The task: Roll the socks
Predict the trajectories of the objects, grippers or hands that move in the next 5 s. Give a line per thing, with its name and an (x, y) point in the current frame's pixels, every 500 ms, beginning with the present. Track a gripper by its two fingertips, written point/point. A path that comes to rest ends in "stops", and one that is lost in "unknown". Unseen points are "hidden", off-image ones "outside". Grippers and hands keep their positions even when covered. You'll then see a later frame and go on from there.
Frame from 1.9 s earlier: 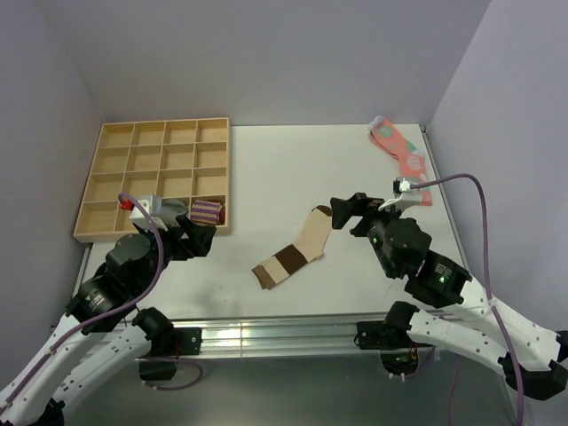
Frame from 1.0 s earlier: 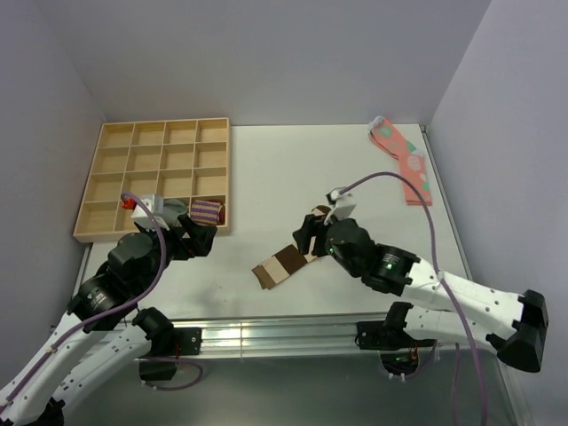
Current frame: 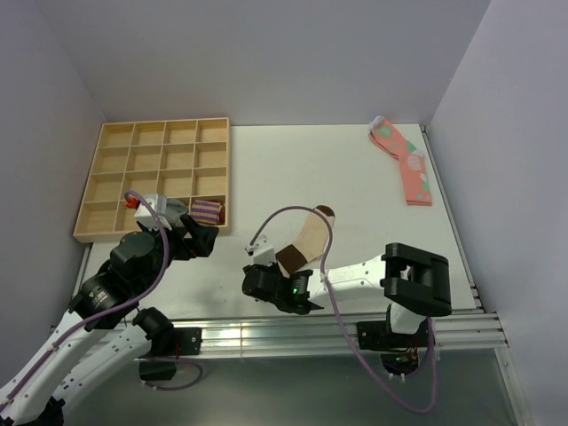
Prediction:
robot's left gripper: (188, 228)/(216, 227) (189, 228)/(217, 227) (190, 228)/(218, 227) (194, 228)/(221, 226) (230, 244)/(246, 244) (253, 260)/(257, 261) (261, 271)/(265, 272) (252, 263)/(257, 264) (244, 263)/(250, 263) stops
robot's right gripper: (253, 282)/(265, 276) (254, 281)/(265, 275) (257, 278)/(264, 275) (262, 277)/(264, 277) (272, 293)/(273, 292) (275, 288)/(276, 288) (277, 294)/(280, 293) (274, 297)/(280, 293) (276, 299)/(284, 293) stops

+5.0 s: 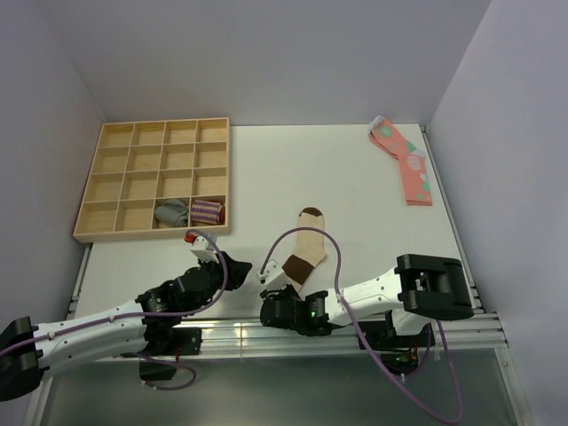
robot's left gripper: (244, 263)/(250, 263) (244, 265)/(251, 265) (249, 266)/(257, 267) (266, 272)/(272, 274) (271, 279)/(277, 283) (277, 287)/(282, 290) (281, 291)/(284, 293) (282, 291)/(282, 292) (279, 286)/(285, 290) (279, 287)/(287, 293) (286, 285)/(292, 291)
robot's right gripper: (273, 302)/(281, 296) (275, 299)/(279, 297) (278, 302)/(280, 301) (279, 301)/(281, 300) (280, 303)/(281, 302) (280, 303)/(282, 302) (285, 301)/(287, 300) (287, 297)/(288, 297) (291, 299)/(292, 299) stops

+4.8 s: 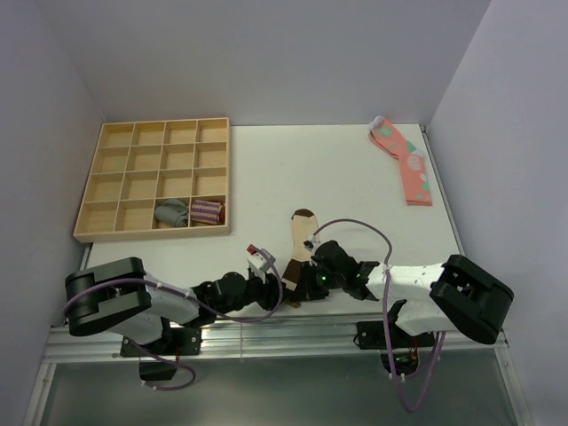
robot's left gripper: (286, 285)/(292, 291) (285, 286)/(291, 292) (284, 287)/(290, 293) (284, 289)/(289, 294) (288, 290)/(288, 290) (288, 290)/(288, 290) (287, 292)/(287, 292) (280, 292)/(280, 292) (281, 292)/(281, 292) (278, 292)/(281, 293) (272, 286)/(282, 289)
robot's right gripper: (292, 299)/(292, 299) (293, 298)/(294, 298) (294, 298)/(295, 298) (295, 298)/(295, 297) (296, 296)/(297, 296) (298, 286)/(305, 285) (295, 285)/(303, 283) (293, 295)/(301, 293) (292, 298)/(297, 296) stops

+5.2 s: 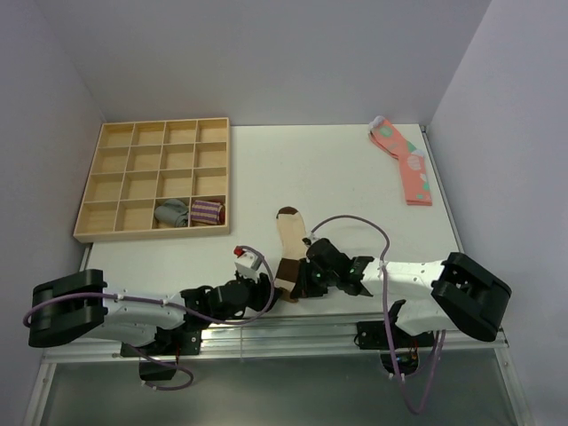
robot's left gripper: (272, 285)/(282, 290) (272, 283)/(281, 289) (274, 289)/(284, 297) (278, 291)/(287, 298) (283, 293)/(284, 294) (291, 295)/(291, 295) (279, 291)/(279, 291) (273, 292)/(273, 292) stops
robot's right gripper: (292, 296)/(292, 296) (294, 298)/(294, 298) (297, 298)/(297, 298) (297, 298)/(297, 298) (297, 298)/(297, 298) (304, 289)/(306, 290) (301, 278)/(306, 277) (285, 290)/(289, 287) (281, 294)/(286, 290) (281, 296)/(285, 293) (276, 299)/(283, 294)

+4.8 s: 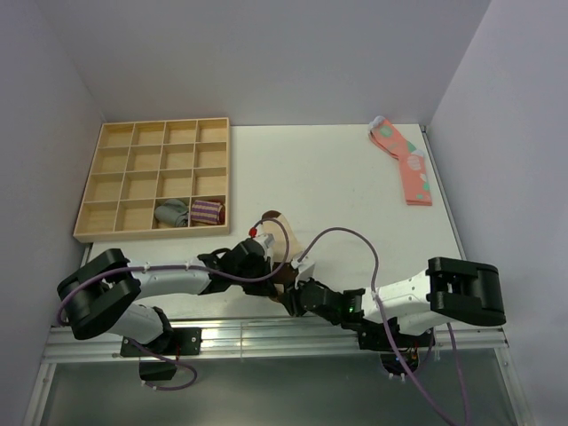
beige and brown socks: (283, 255) (289, 256) (289, 257) (290, 258) (293, 265) (293, 266) (289, 261) (283, 257) stops
robot's left gripper: (275, 292)/(275, 292) (272, 290)/(272, 290) (270, 289)/(270, 289) (268, 288)/(272, 288) (263, 273)/(273, 273) (277, 277)/(285, 278) (286, 276)/(286, 276) (270, 266)/(270, 266) (264, 262)/(273, 261) (250, 271)/(257, 271) (263, 273)/(268, 275)
robot's right gripper: (278, 298)/(285, 293) (273, 300)/(281, 294) (271, 299)/(279, 294) (275, 297)/(279, 296) (280, 305)/(284, 304) (281, 307)/(284, 306) (283, 307)/(287, 306) (280, 297)/(283, 296) stops

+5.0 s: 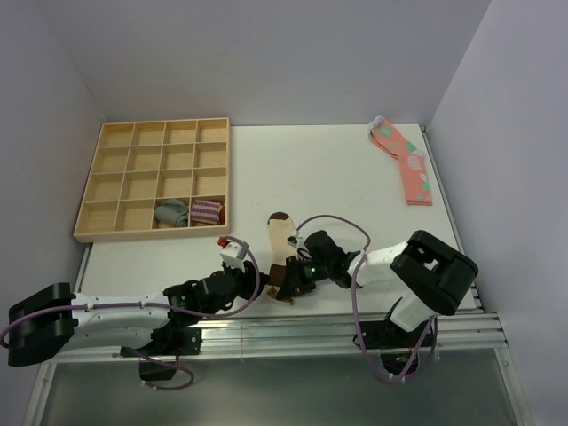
robot's left gripper: (263, 274)/(269, 276) (271, 278)/(278, 282) (272, 286)/(278, 290) (271, 291)/(277, 294) (271, 292)/(277, 295) (275, 285)/(282, 291) (280, 288)/(286, 294) (280, 291)/(286, 297) (279, 293)/(284, 298) (280, 293)/(287, 299) (282, 293)/(289, 300)

